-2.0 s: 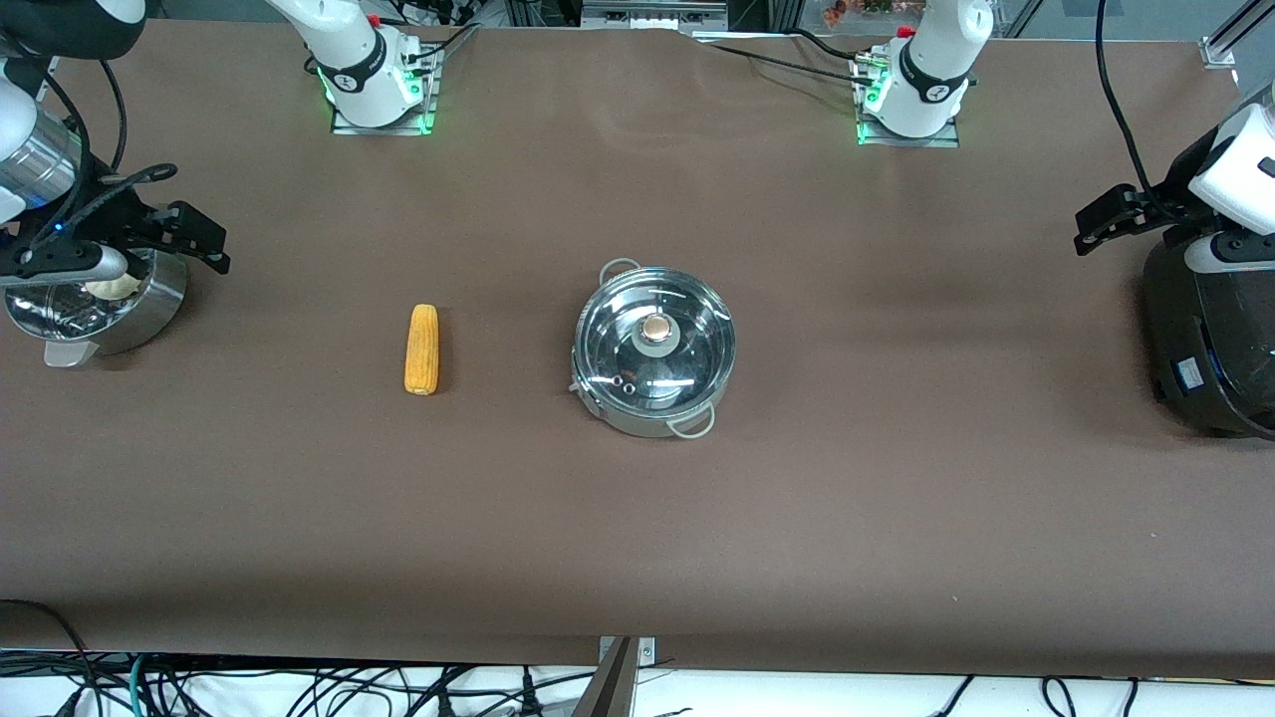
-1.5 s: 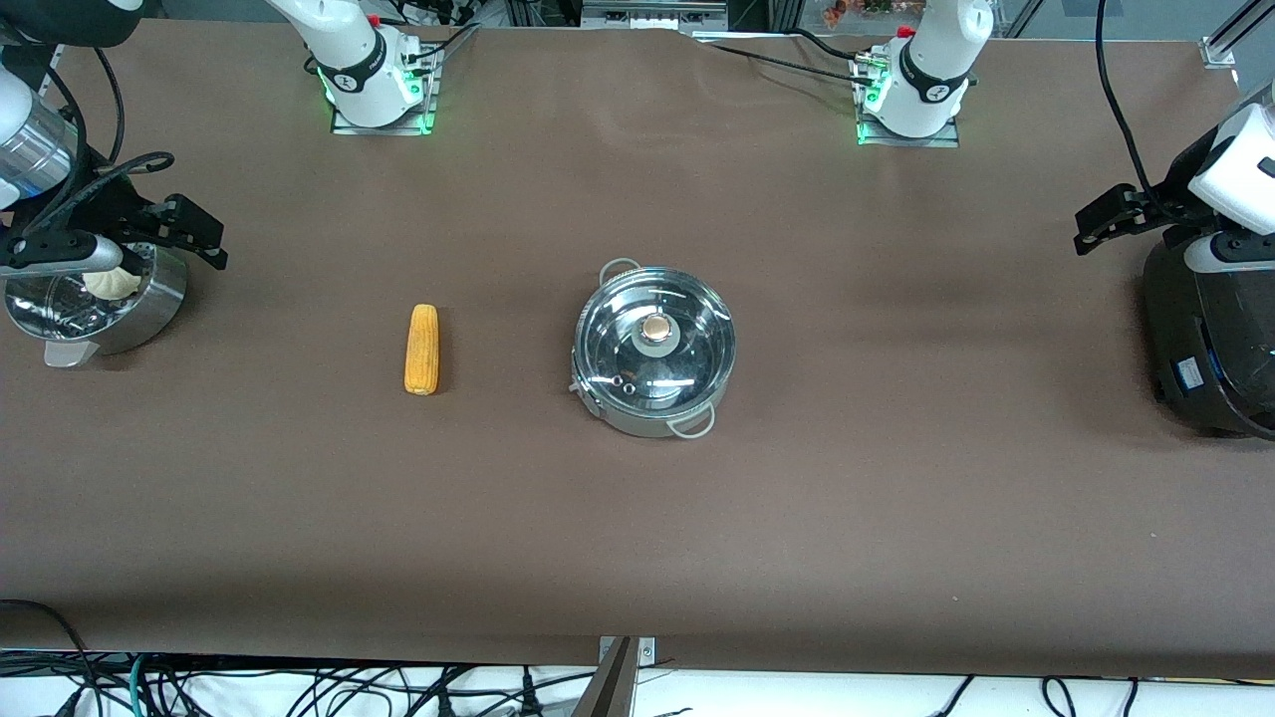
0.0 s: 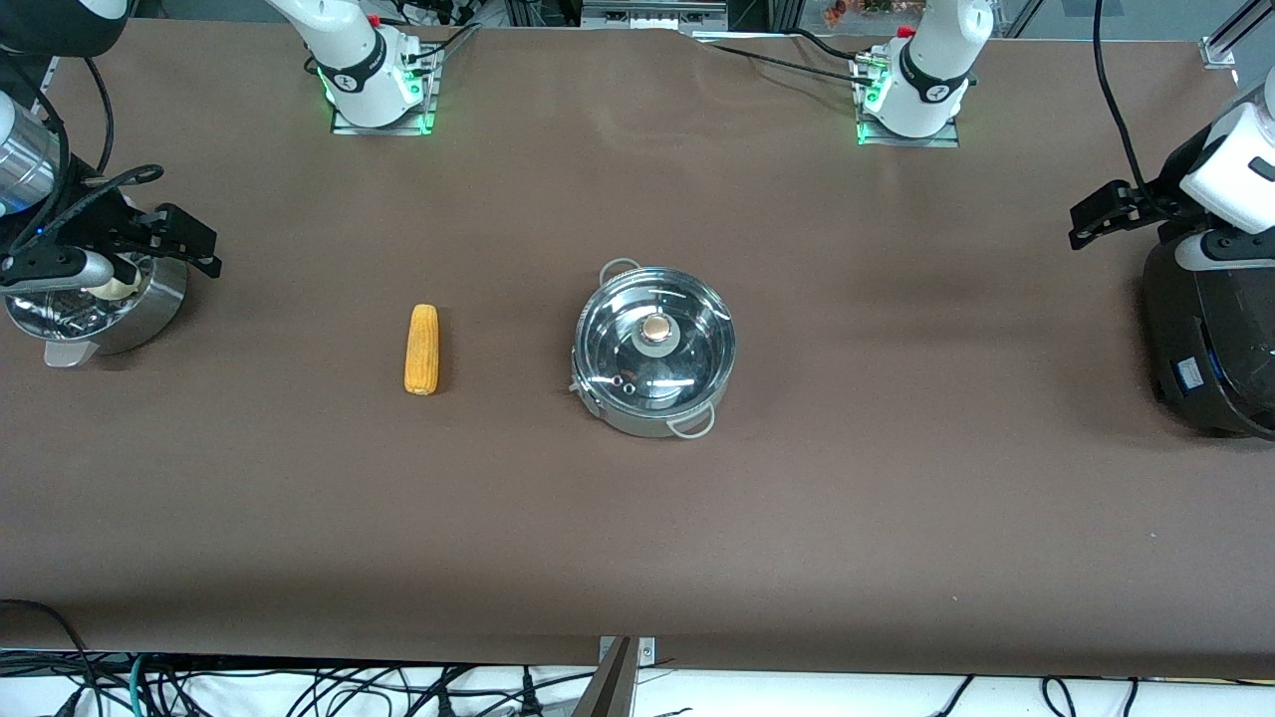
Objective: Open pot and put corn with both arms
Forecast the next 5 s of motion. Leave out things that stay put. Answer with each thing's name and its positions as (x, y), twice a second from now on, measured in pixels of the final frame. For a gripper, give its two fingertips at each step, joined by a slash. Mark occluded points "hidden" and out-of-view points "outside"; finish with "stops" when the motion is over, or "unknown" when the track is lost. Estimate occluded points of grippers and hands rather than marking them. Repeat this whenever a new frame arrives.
robot's left gripper: (1076, 240)/(1159, 236) (966, 226)/(1047, 236) (804, 258)/(877, 267) (696, 312)/(762, 316) (653, 318)/(716, 321) (629, 307)/(689, 313) (632, 322)/(690, 328) (634, 321)/(686, 327) (640, 322)/(671, 326) stops

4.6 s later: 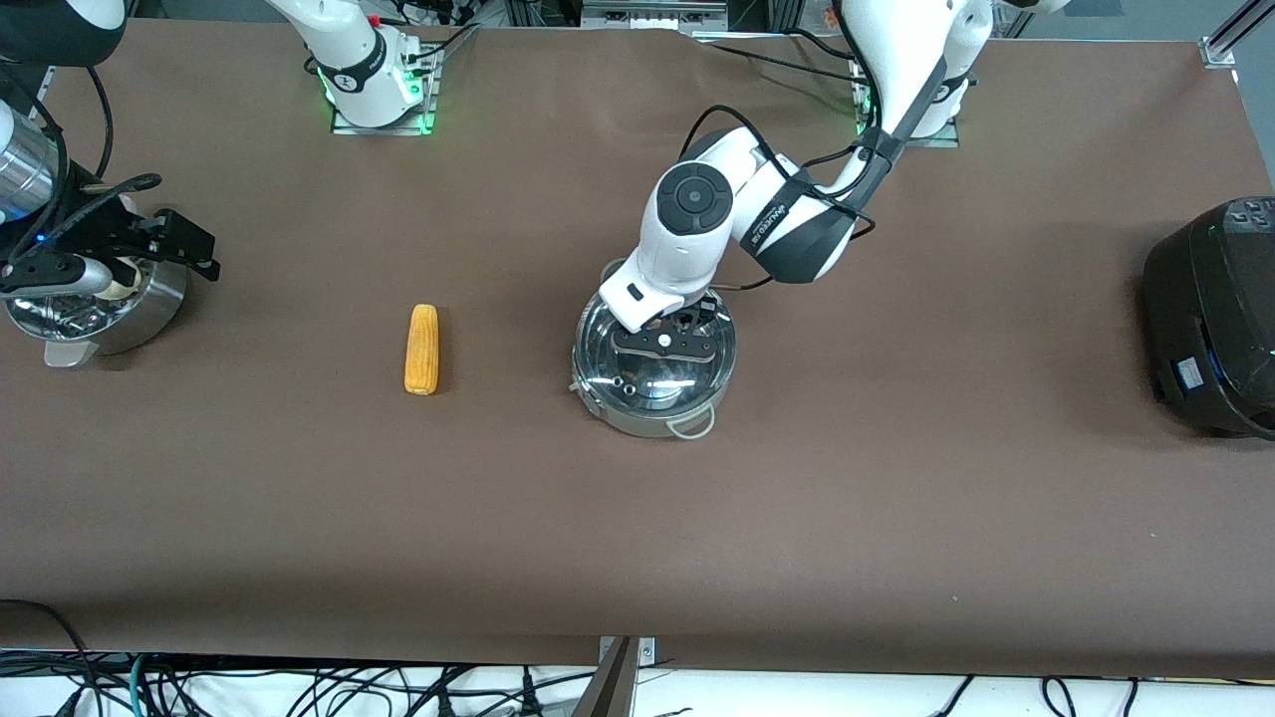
glass pot lid with knob: (655, 341) (670, 350) (766, 345) (896, 351) (970, 376) (960, 386) (950, 396) (942, 404) stops
robot's left gripper: (641, 322)/(671, 326) (658, 331)/(691, 334) (737, 319)/(773, 319) (897, 333)/(936, 338) (970, 364)/(1004, 373) (962, 388)/(992, 399) (942, 384)/(969, 395) (937, 381)/(980, 398) (966, 366)/(1024, 389) (1007, 307)/(1074, 336) (1037, 260)/(1111, 290)
robot's right gripper: (138, 279)/(214, 274) (141, 279)/(218, 274) (141, 279)/(218, 274) (142, 279)/(218, 274) (141, 279)/(218, 274) (141, 279)/(218, 274) (141, 279)/(218, 274) (139, 279)/(215, 274) (170, 297)/(242, 291) (278, 342)/(342, 335) (354, 360)/(413, 356)

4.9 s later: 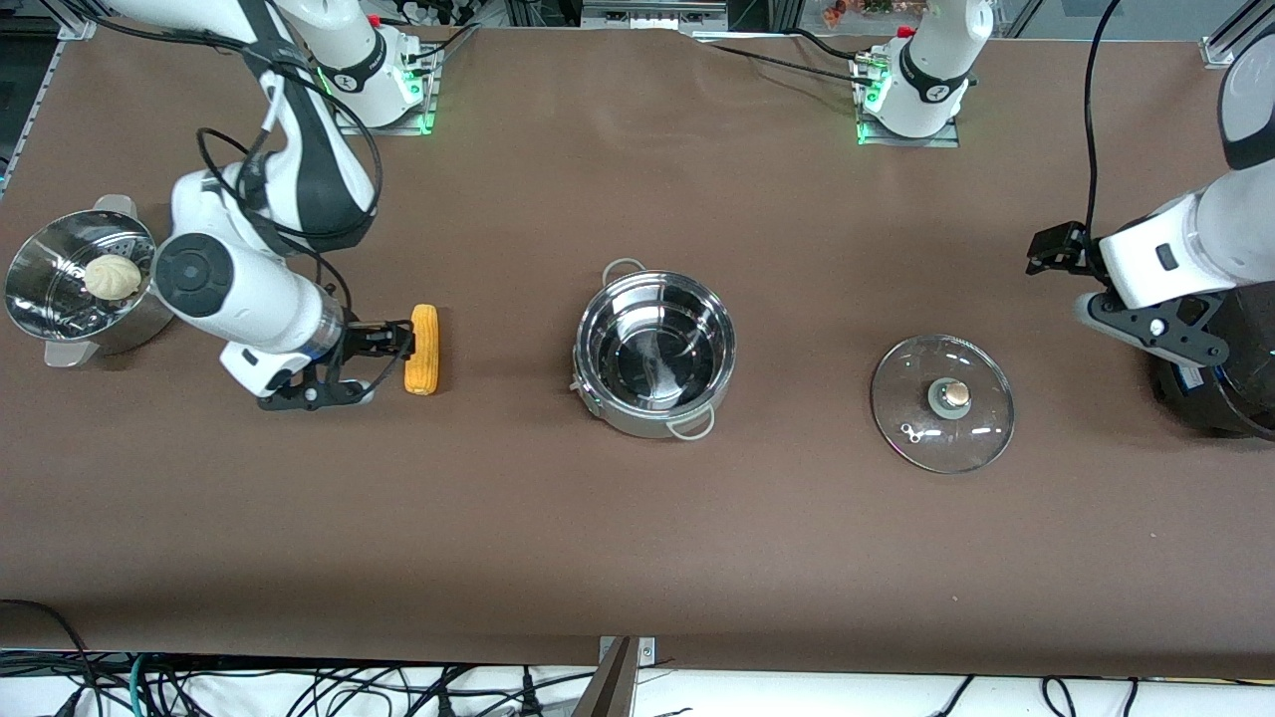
yellow corn cob: (422, 349) (422, 349) (422, 349) (420, 349) (404, 363) (449, 351) (546, 337) (623, 346) (650, 341) stops
robot's left gripper: (1034, 267)/(1106, 297) (1089, 252)/(1174, 276) (1068, 252)/(1154, 260) (1081, 255)/(1165, 260) (1085, 271)/(1168, 276) (1080, 263)/(1162, 269) stops
robot's right gripper: (342, 358)/(402, 354) (379, 361)/(433, 358) (388, 348)/(437, 346) (407, 348)/(429, 347) (403, 358)/(417, 357) (429, 348)/(446, 346) (538, 330)/(555, 330) (618, 343)/(632, 344) (646, 332)/(659, 334) stops

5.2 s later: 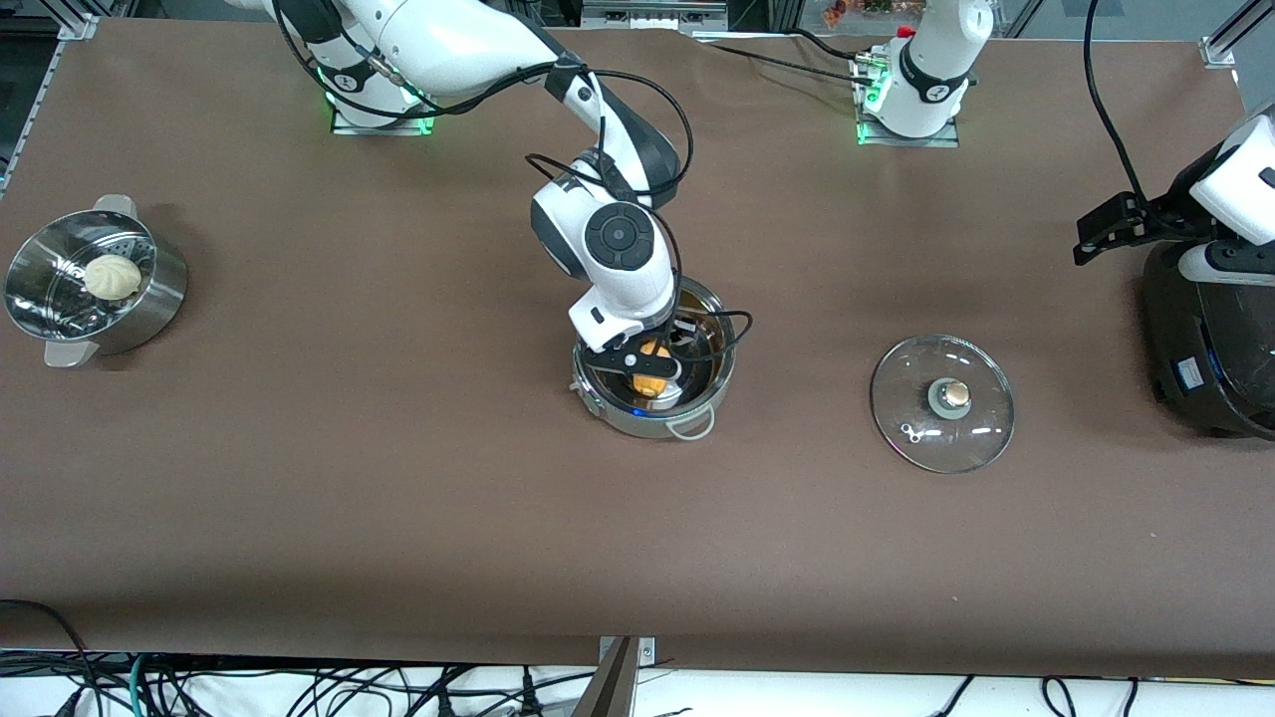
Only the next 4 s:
robot's right gripper: (648, 341)/(662, 343) (637, 340)/(674, 346) (629, 340)/(669, 347) (592, 347)/(635, 354) (490, 360)/(553, 367) (368, 326)/(438, 329) (284, 273)/(357, 272) (134, 261)/(209, 254) (130, 258)/(208, 251)

